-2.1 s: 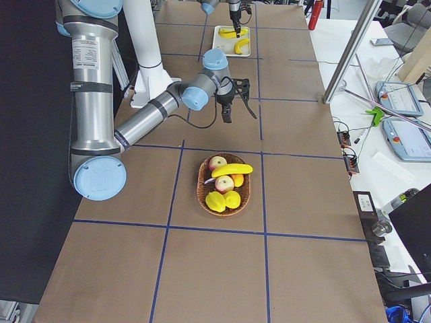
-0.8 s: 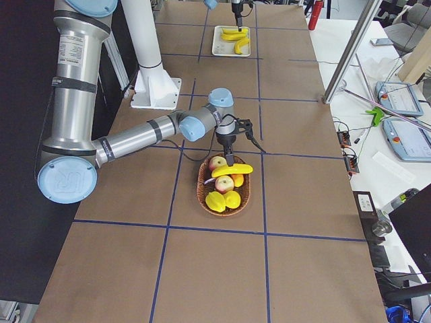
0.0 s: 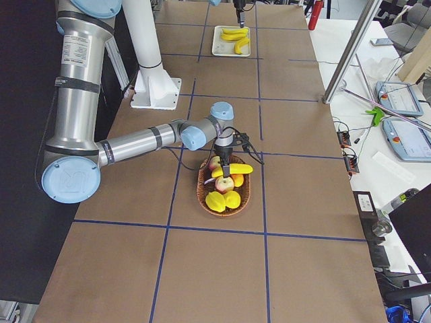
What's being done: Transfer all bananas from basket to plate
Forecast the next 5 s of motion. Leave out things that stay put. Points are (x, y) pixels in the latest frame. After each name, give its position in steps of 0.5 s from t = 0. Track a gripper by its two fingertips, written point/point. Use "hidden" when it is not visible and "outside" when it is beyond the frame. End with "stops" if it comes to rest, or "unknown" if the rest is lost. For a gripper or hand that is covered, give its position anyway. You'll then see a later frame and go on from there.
yellow banana: (232, 169) (233, 166) (234, 164) (238, 148) (245, 117) (247, 90) (246, 66) (241, 60) (236, 58) (231, 55) (232, 50)
robot's left gripper: (238, 25)/(241, 29) (238, 25)/(241, 30) (238, 25)/(241, 29) (239, 25)/(241, 30) (243, 28)/(247, 31) (244, 39)/(249, 38) (247, 44)/(254, 42) (241, 52)/(249, 48) (231, 60)/(237, 56) (232, 62)/(236, 60) (238, 59)/(241, 58)
robot's right gripper: (222, 162)/(225, 177) (221, 167)/(223, 175) (222, 168)/(224, 174) (223, 152)/(224, 159) (232, 118)/(232, 125) (237, 72)/(236, 79) (224, 53)/(223, 60) (217, 53)/(217, 59) (217, 52)/(216, 59) (217, 51)/(216, 58) (215, 43)/(213, 61)

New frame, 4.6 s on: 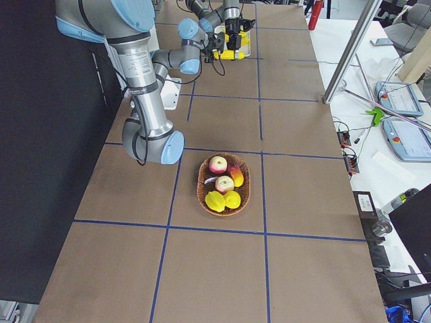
yellow banana: (230, 55) (232, 48) (234, 42) (236, 37) (233, 35) (231, 35) (229, 38) stops
robot's left gripper: (233, 62)/(236, 60) (240, 59)/(243, 57) (247, 52)/(249, 52) (239, 39)/(241, 41) (238, 37)/(239, 40) (238, 35)/(241, 41) (241, 30)/(244, 36) (249, 11)/(250, 18) outside/(246, 3) outside/(242, 0) outside/(241, 0)
robot's right gripper: (216, 50)/(216, 58) (214, 44)/(212, 61) (221, 53)/(218, 72) (235, 77)/(234, 94) (243, 99)/(246, 115) (247, 107)/(250, 123) (250, 129)/(256, 146) (242, 162)/(249, 182) (238, 178)/(242, 201) (237, 183)/(240, 206) (232, 195)/(233, 219)

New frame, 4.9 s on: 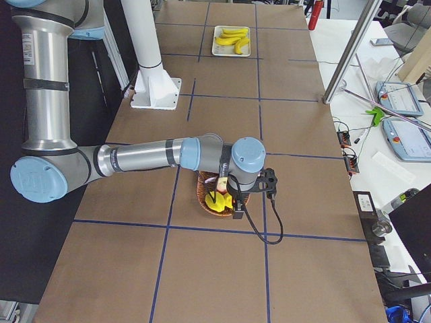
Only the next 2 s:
robot's right gripper: (234, 191)/(234, 215) (230, 206)/(230, 230) (229, 208)/(229, 233) stops

